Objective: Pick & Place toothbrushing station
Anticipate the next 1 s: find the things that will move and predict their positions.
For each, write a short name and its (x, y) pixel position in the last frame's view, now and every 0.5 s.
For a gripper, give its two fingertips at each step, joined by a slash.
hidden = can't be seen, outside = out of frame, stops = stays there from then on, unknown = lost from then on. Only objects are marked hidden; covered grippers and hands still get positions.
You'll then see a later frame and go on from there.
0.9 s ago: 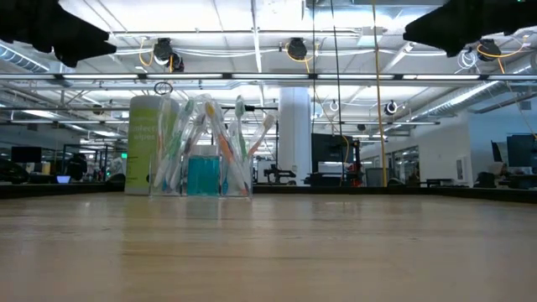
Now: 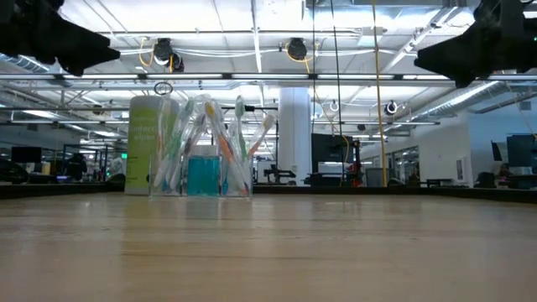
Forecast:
robot's left gripper: (121, 53)/(111, 41) (129, 69)/(120, 60) (129, 73)/(120, 66)
robot's right gripper: (419, 44)/(416, 51) (413, 68)/(411, 75) (413, 69)/(411, 75)

